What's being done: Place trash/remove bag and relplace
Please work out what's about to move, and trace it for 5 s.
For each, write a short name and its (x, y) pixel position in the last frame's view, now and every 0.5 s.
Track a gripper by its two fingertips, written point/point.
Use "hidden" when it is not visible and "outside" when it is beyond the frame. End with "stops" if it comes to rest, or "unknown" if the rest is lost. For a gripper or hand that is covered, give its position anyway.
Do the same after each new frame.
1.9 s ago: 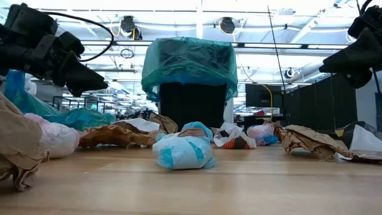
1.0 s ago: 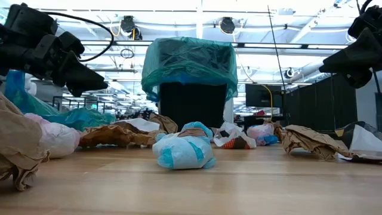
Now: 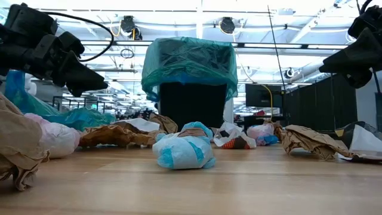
robot's left gripper: (107, 89)/(104, 83) (107, 89)/(104, 83) (107, 89)/(104, 83) (109, 91)/(107, 85) (109, 91)/(108, 85) (105, 87)/(104, 79) (93, 49)/(92, 42) (109, 18)/(109, 18) outside outside outside

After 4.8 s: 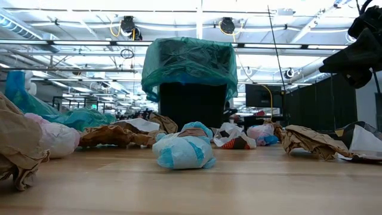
blue and white plastic bundle: (184, 148) (184, 148) (184, 148) (184, 148) (196, 137) (208, 127) (203, 22) (199, 14) hidden hidden hidden
robot's left gripper: outside outside (165, 54)/(156, 45) (185, 114)/(170, 112) (201, 158)/(187, 164) (201, 117)/(200, 117) outside (196, 13)/(196, 13) (189, 32)/(190, 30) (187, 22)/(191, 16) outside

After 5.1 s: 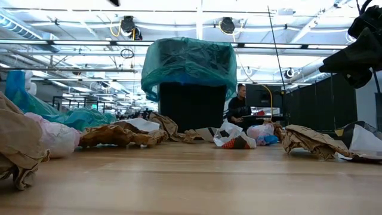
pink and white plastic bundle: (51, 137) (51, 137) (55, 140) (69, 145) (118, 101) (185, 33) (207, 16) (196, 32) hidden hidden hidden
robot's left gripper: (116, 9)/(114, 0) (85, 58)/(78, 50) (47, 114)/(28, 111) (53, 159)/(49, 160) (103, 99)/(102, 99) (186, 17)/(186, 17) (211, 8)/(211, 8) (192, 27)/(193, 27) (184, 34)/(189, 31) (179, 4)/outside (120, 15)/(115, 7)

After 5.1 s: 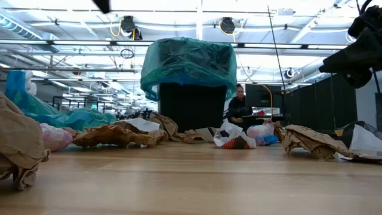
large crumpled brown paper: (17, 142) (17, 142) (17, 142) (19, 141) (21, 139) (23, 63) (214, 181) stops
small crumpled brown paper: hidden hidden hidden hidden hidden (153, 10) hidden (207, 14) hidden hidden hidden
robot's left gripper: (103, 13)/(95, 3) outside outside outside outside outside outside (208, 9)/(209, 9) (190, 38)/(190, 37) (180, 51)/(183, 48) (190, 36)/(191, 30)

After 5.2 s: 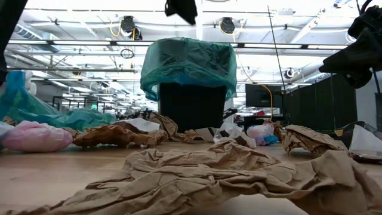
large crumpled brown paper: (214, 181) (214, 181) (214, 181) hidden hidden hidden hidden (190, 27) hidden hidden hidden
robot's left gripper: (193, 21)/(195, 13) outside (198, 10)/outside (228, 181)/(228, 196) (304, 6)/(305, 5) outside (187, 9)/(187, 9) (191, 40)/(193, 39) (184, 50)/(186, 48) (183, 6)/(188, 2) outside

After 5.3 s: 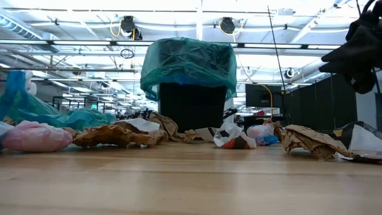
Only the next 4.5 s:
crumpled white paper: hidden hidden hidden hidden hidden hidden hidden hidden (169, 66) (186, 28)
robot's left gripper: outside (15, 38)/(24, 32) outside outside outside outside outside/(16, 97) outside (119, 113)/(121, 112) (208, 9)/(208, 8)
robot's right gripper: (321, 60)/(319, 69) (330, 49)/(327, 62) (329, 54)/(328, 64) (330, 61)/(328, 71) (330, 62)/(328, 72) (330, 64)/(329, 73) (330, 64)/(329, 74) (330, 64)/(329, 74) (330, 64)/(329, 74) (331, 67)/(329, 76)

